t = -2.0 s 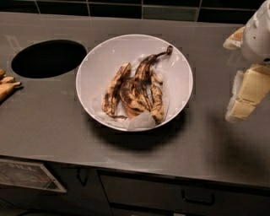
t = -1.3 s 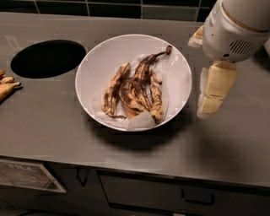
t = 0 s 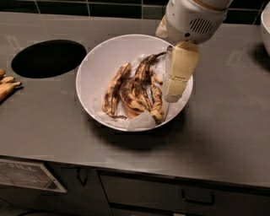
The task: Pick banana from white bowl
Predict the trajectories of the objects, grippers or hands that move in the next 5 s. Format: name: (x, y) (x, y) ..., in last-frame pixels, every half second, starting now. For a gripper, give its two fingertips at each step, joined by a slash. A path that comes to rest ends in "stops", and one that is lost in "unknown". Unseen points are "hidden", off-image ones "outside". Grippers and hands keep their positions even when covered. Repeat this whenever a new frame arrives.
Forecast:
robot gripper: (170, 99)/(159, 35) (146, 97)/(139, 38) (128, 94)/(127, 39) (116, 94)/(121, 42) (112, 110)/(127, 58) (107, 124)/(131, 72) (104, 122)/(127, 73) (106, 120)/(128, 74) (113, 121)/(133, 77) (117, 121)/(136, 78) (114, 119)/(132, 78)

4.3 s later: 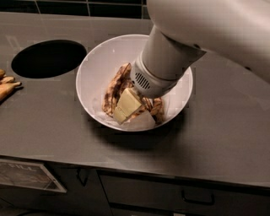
curved overripe banana: (131, 97) (131, 97) (131, 97) (131, 98) (132, 99) (132, 101) (132, 103) (132, 97) (130, 90) (124, 77) (118, 64)
robot gripper: (118, 122)/(137, 78) (115, 120)/(134, 78) (113, 119)/(130, 78) (117, 117)/(132, 84) (121, 116)/(134, 89) (125, 115)/(136, 94) (126, 114)/(135, 98) (127, 109)/(135, 93) (127, 102)/(135, 86) (120, 86)/(130, 72) (113, 71)/(124, 58)

